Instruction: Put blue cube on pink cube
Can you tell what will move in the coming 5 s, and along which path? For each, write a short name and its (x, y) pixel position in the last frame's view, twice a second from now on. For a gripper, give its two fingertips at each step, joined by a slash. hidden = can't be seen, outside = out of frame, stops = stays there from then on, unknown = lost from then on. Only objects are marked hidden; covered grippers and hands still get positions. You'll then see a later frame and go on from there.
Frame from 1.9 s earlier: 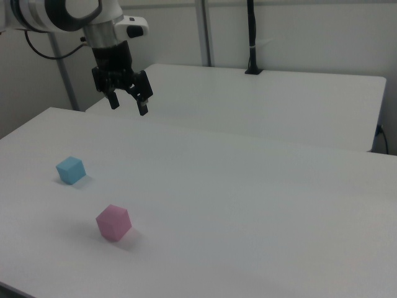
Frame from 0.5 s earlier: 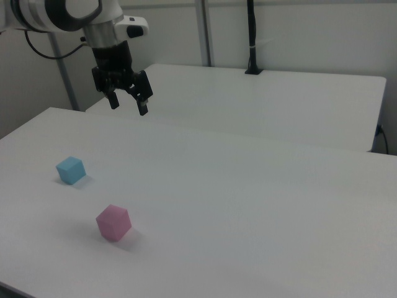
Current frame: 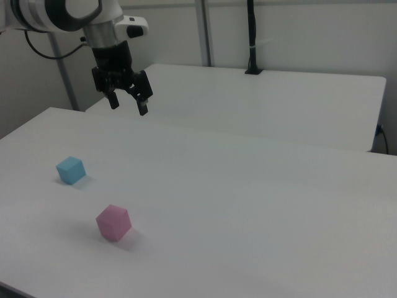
black robot gripper: (115, 107)/(143, 114) (115, 107)/(143, 114) (115, 107)/(143, 114) (115, 107)/(143, 114) (115, 108)/(144, 114) (115, 109)/(144, 115) (114, 110)/(143, 115) (94, 109)/(122, 115) (73, 108)/(100, 115) (61, 122)/(85, 129) (53, 145)/(72, 153)

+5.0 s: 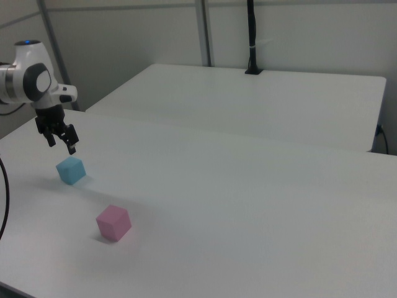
blue cube: (71, 170) (71, 170) (72, 168) (74, 157) (77, 147) (92, 124) (101, 117) (99, 131) (98, 146) (102, 169) (106, 190)
black robot gripper: (53, 145)/(72, 153) (57, 153)/(76, 161) (62, 157)/(79, 165) (65, 148)/(80, 157) (68, 140)/(82, 148) (83, 115)/(97, 124) (91, 106)/(107, 117) (89, 120)/(106, 131) (87, 134)/(105, 146) (92, 158)/(109, 169) (96, 179)/(113, 190)

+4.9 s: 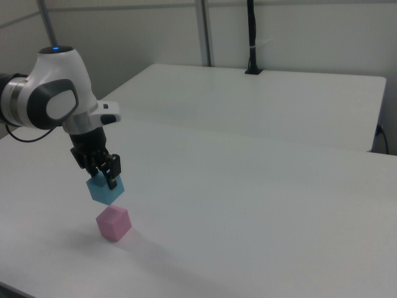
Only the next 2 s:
blue cube: (105, 187) (106, 198) (107, 205) stops
black robot gripper: (96, 176)/(112, 188) (96, 186)/(113, 197) (98, 184)/(117, 195) (102, 162)/(124, 172) (107, 140)/(131, 148)

